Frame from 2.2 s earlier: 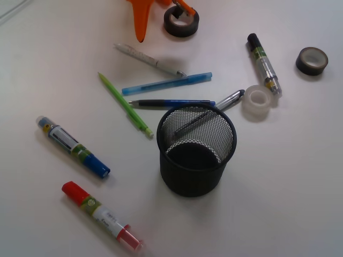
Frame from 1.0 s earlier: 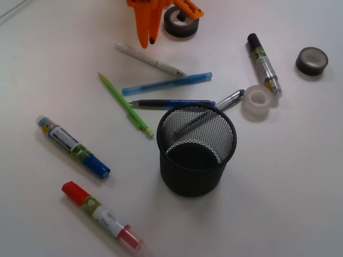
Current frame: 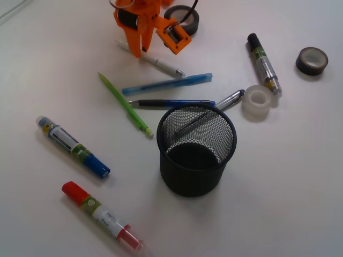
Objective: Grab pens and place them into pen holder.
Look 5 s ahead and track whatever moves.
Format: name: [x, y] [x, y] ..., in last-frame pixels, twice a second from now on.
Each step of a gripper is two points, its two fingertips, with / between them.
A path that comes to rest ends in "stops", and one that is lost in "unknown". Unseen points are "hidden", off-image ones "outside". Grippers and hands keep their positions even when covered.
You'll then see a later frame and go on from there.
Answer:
white pen: [150, 58] [146, 28] [171, 33] [200, 62] [208, 127] [193, 131] [205, 133] [202, 131] [199, 130] [204, 132] [206, 132]
green mechanical pencil: [125, 105] [125, 105] [125, 105] [125, 105] [125, 105] [125, 105] [125, 105] [125, 105] [125, 105] [122, 103] [151, 37]
orange robot gripper: [138, 57]/[145, 52] [134, 29]/[146, 26] [159, 44]/[172, 43] [186, 81]/[202, 80] [191, 134]/[210, 130] [152, 106]/[182, 104] [95, 79]/[122, 75] [95, 87]/[122, 83] [96, 91]/[120, 87] [106, 86]/[118, 83] [133, 52]/[145, 52]

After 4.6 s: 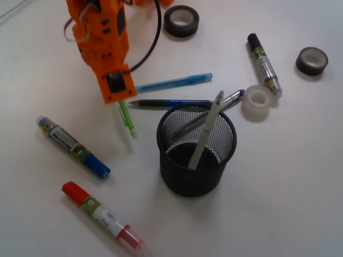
green mechanical pencil: [121, 102] [159, 20] [215, 40] [213, 84] [209, 119] [208, 146] stops
light blue pen: [167, 84] [167, 84] [167, 84] [167, 84] [167, 84] [167, 84] [168, 84] [171, 81] [173, 74] [179, 62] [208, 75]
orange robot gripper: [108, 85]/[117, 82] [139, 44]/[152, 44] [197, 81]/[209, 80] [198, 120]/[209, 118] [190, 98]/[205, 99] [186, 68]/[202, 71] [190, 69]/[191, 60] [186, 78]/[187, 70] [182, 81]/[185, 73] [183, 69]/[191, 63] [205, 80]/[217, 76]

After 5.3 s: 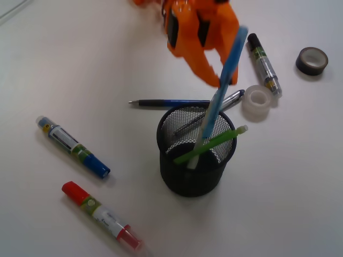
light blue pen: [225, 82] [208, 105] [192, 128] [178, 146] [178, 146] [178, 146] [178, 146] [178, 146] [178, 146] [178, 146] [178, 143]
dark blue pen with black grip: [172, 103] [172, 103] [172, 103] [172, 103] [172, 102] [174, 100] [176, 91] [179, 58] [201, 52] [208, 43] [192, 94]
silver pen: [210, 112] [210, 112] [210, 112] [210, 112] [210, 112] [210, 114] [212, 118] stops
orange robot gripper: [219, 86]/[233, 84] [207, 77]/[220, 71] [195, 68]/[207, 57] [186, 69]/[196, 53] [187, 103]/[196, 84] [195, 112]/[200, 98] [200, 103]/[203, 96] [200, 64]/[206, 61] [212, 41]/[222, 37] outside outside

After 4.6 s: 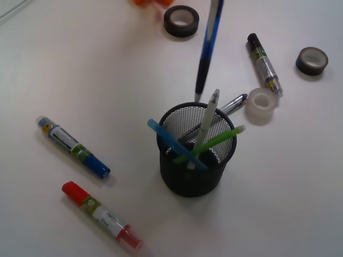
light blue pen: [178, 146] [178, 142] [178, 139] stops
dark blue pen with black grip: [210, 41] [187, 107] [174, 147] stops
silver pen: [212, 118] [212, 118] [212, 118] [212, 118] [212, 118] [212, 118] [210, 117] [199, 92] [194, 65] [209, 27] [199, 61]
orange robot gripper: outside outside [241, 68]/[255, 73] [273, 68]/[256, 62] [241, 96]/[227, 76] [235, 109]/[223, 90] [227, 115]/[220, 104] [217, 97]/[214, 88] [205, 68]/[210, 61] [213, 19]/[228, 19] [208, 30]/[232, 32]

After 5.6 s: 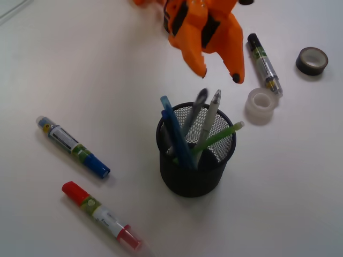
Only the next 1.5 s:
orange robot gripper: [204, 77]/[238, 82] [164, 44]/[175, 47] [149, 40]/[150, 42] [148, 44]/[149, 46]

